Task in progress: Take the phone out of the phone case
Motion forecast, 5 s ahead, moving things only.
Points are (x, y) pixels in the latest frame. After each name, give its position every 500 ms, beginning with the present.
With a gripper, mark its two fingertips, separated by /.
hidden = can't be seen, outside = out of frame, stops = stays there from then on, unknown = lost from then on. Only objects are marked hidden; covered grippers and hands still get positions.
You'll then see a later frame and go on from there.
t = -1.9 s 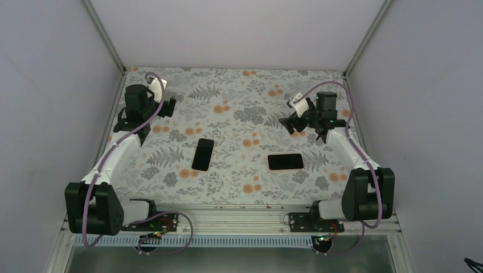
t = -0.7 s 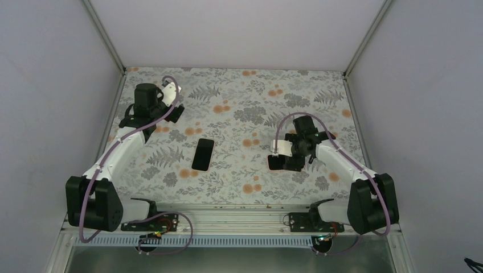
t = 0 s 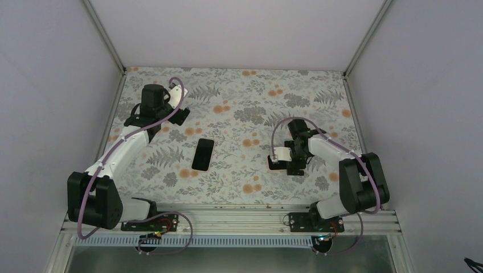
blue phone with black screen: (285, 161) (285, 161) (285, 161) (276, 130) (267, 116) (260, 112) (256, 110) (255, 109) (254, 108) (250, 109) (248, 116)
pink phone case: (285, 161) (285, 161) (285, 161) (276, 130) (267, 116) (260, 112) (256, 110) (255, 109) (254, 108) (250, 109) (248, 116)
robot's left gripper: (168, 94)/(188, 109) (174, 94)/(193, 110) (191, 100)/(207, 117) (224, 103)/(235, 116) (237, 106)/(246, 112) (241, 108)/(250, 112) (245, 105)/(249, 107) (246, 107)/(248, 107) (246, 107)/(247, 108) (241, 106)/(241, 107) (236, 111)/(236, 113)
robot's right gripper: (289, 174)/(287, 153) (289, 173)/(287, 151) (289, 169)/(288, 154) (278, 135)/(282, 119) (267, 127)/(272, 110) (258, 121)/(264, 105) (255, 119)/(263, 103) (254, 118)/(262, 102) (251, 120)/(261, 99) (275, 119)/(284, 99) (271, 131)/(273, 117)

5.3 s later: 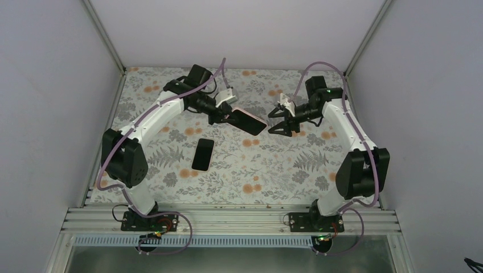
blue phone with black screen: (246, 121) (249, 124) (248, 132) (247, 135) (248, 134) (248, 133) (247, 133) (246, 131) (246, 130) (247, 130) (251, 131)
pink phone case: (246, 121) (249, 123) (248, 131) (247, 134) (248, 133) (248, 133) (247, 132) (246, 130) (246, 129) (247, 129) (251, 130)
robot's left gripper: (238, 118)/(238, 120) (240, 122)/(240, 124) (238, 125)/(237, 127) (238, 135)/(237, 138) (238, 129)/(237, 132) (238, 129)/(237, 131) (237, 130)/(237, 132) (236, 128)/(235, 130) (237, 127)/(236, 129) (237, 127)/(237, 129) (242, 127)/(241, 129)
robot's right gripper: (269, 131)/(270, 116) (269, 134)/(269, 120) (270, 135)/(269, 122) (275, 126)/(275, 112) (277, 144)/(277, 128) (270, 145)/(268, 133) (269, 142)/(268, 132) (267, 137)/(268, 128) (262, 135)/(264, 125) (256, 135)/(257, 126) (254, 132)/(254, 126)

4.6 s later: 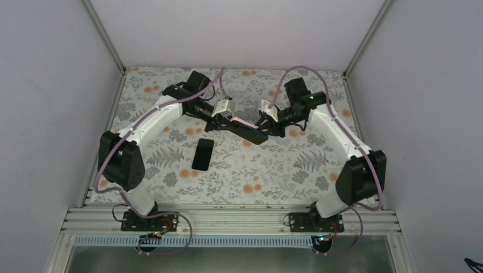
blue phone with black screen: (248, 130) (253, 131) (253, 121) (247, 107) (256, 91) (263, 74) (266, 68) stops
pink phone case: (248, 129) (253, 130) (253, 120) (248, 106) (258, 90) (265, 74) (267, 68) stops
robot's left gripper: (239, 127)/(238, 129) (244, 127)/(243, 129) (245, 120)/(245, 122) (242, 89)/(246, 104) (229, 61)/(244, 85) (255, 84)/(269, 105) (255, 72)/(273, 91) (257, 75)/(275, 93) (257, 73)/(275, 90) (255, 70)/(274, 86) (256, 69)/(271, 83)
robot's right gripper: (254, 133)/(254, 128) (255, 132)/(255, 125) (256, 123)/(256, 122) (248, 106)/(248, 105) (259, 95)/(260, 94) (269, 79)/(270, 79) (269, 77)/(271, 77) stops

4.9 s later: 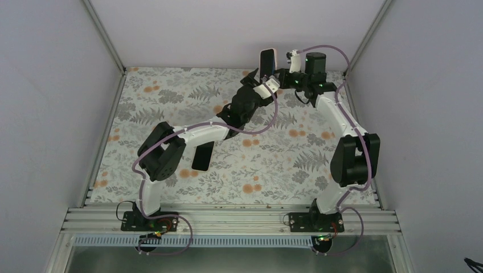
blue phone with black screen: (267, 66) (263, 64) (265, 61) (265, 60) (265, 59) (263, 57) (259, 57) (256, 58) (255, 59) (246, 58) hidden
pink phone case: (269, 66) (264, 64) (266, 63) (267, 62) (267, 62) (265, 60) (261, 60) (260, 61) (260, 64) (265, 69) (273, 86)
robot's left gripper: (256, 69)/(273, 83) (254, 71)/(265, 81) (240, 64)/(251, 74) (239, 64)/(250, 73) (242, 64)/(253, 73) (242, 65)/(250, 71) (239, 63)/(246, 69) (241, 65)/(243, 67) (238, 68)/(240, 70) (227, 62)/(230, 65) (206, 30)/(209, 32)
robot's right gripper: (270, 75)/(271, 75) (265, 73)/(266, 73) (263, 73)/(264, 73) (262, 73)/(263, 73) (262, 73)/(263, 73) (259, 73)/(259, 73) (254, 72)/(255, 72) (253, 71)/(254, 70) (253, 74)/(254, 73) (266, 80)/(267, 79) (279, 96)/(280, 96)

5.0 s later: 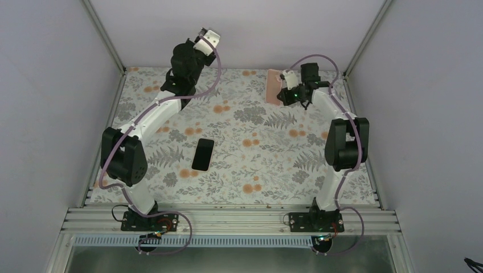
pink phone case: (274, 87) (266, 108) (261, 121) (258, 124) stops
black phone in cream case: (203, 155) (203, 155) (203, 155) (203, 155) (203, 154) (204, 149) (209, 143) (212, 143) stops
robot's left gripper: (206, 32)/(209, 33) (187, 51)/(192, 55) (168, 69)/(185, 84) (192, 107)/(193, 109) (204, 123)/(204, 123) (204, 126)/(204, 126) (202, 127)/(202, 127) (188, 116)/(197, 131) (165, 103)/(181, 118) (157, 99)/(176, 113) (163, 103)/(181, 116)
robot's right gripper: (279, 97)/(280, 97) (272, 119)/(272, 118) (266, 119)/(280, 115) (226, 163)/(226, 156) (211, 181)/(210, 180) (201, 173)/(201, 173) (228, 151)/(228, 151) (225, 154)/(229, 134) (214, 156)/(217, 137) (215, 154)/(220, 135) (215, 152)/(219, 137)

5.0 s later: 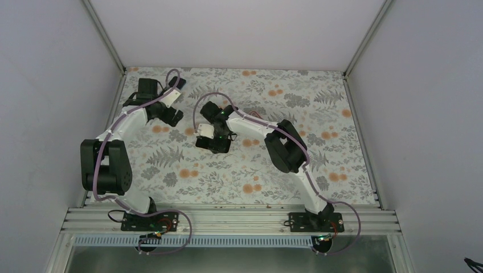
black phone in cream case: (213, 144) (215, 138) (215, 132) (211, 127) (208, 124) (210, 122) (214, 118) (217, 129) (219, 130) stops
robot's left gripper: (165, 104)/(182, 117) (183, 122)/(195, 129) (198, 118)/(205, 122) (202, 122)/(206, 124) (207, 120)/(208, 120) (208, 116)/(208, 117) (212, 112)/(212, 113) (216, 124)/(216, 126) stops
robot's right gripper: (215, 152)/(219, 137) (219, 148)/(223, 132) (217, 140)/(222, 123) (215, 134)/(220, 118) (212, 134)/(217, 117) (224, 120)/(234, 99) (238, 137)/(240, 122) (239, 143)/(235, 127) (241, 141)/(238, 126) (244, 148)/(240, 134) (241, 143)/(237, 129)

